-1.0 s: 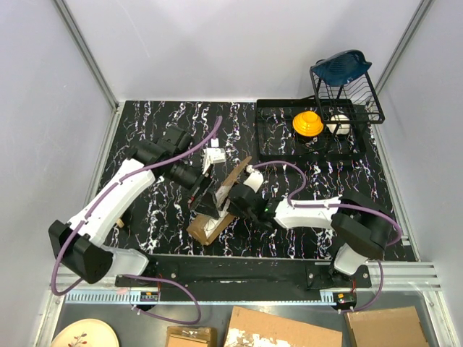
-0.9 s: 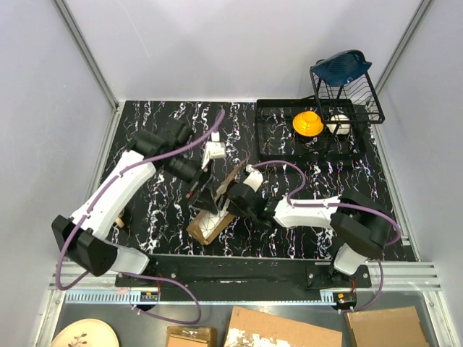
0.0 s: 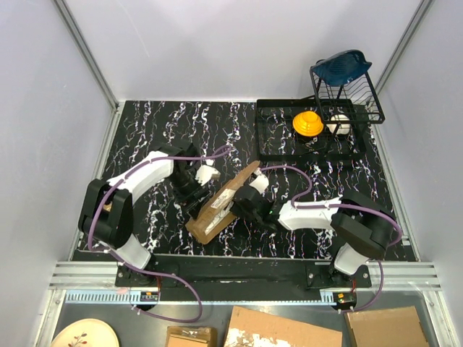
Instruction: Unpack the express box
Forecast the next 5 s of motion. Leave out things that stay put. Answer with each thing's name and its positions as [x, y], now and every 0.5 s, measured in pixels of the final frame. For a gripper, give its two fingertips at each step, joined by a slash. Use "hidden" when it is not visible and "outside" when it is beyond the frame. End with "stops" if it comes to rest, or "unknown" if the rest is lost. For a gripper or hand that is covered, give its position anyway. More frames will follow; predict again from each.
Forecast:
brown cardboard box: [219, 207] [221, 207] [225, 210] [225, 211] [224, 211] [219, 210] [225, 209] [237, 211] stops
white patterned packet: [221, 213] [223, 212] hidden [224, 218] [225, 216] [227, 205] [253, 192] [281, 211] [269, 215] stops
left gripper: [195, 219]/[205, 210] [203, 219]/[213, 207] [209, 218]/[219, 205] [210, 220]/[220, 205] [208, 207]/[216, 195] [198, 167]/[202, 163] [198, 176]/[202, 172] [197, 177]/[200, 175] [196, 182]/[200, 179] [196, 185]/[199, 182] [196, 192]/[200, 188]
right gripper: [223, 207]/[230, 196] [224, 205]/[231, 192] [226, 202]/[231, 188] [226, 201]/[231, 187] [226, 201]/[231, 187] [222, 197]/[226, 183] [252, 188]/[251, 175] [281, 203]/[280, 191] [269, 205]/[267, 192] [273, 201]/[271, 185] [291, 202]/[289, 187]

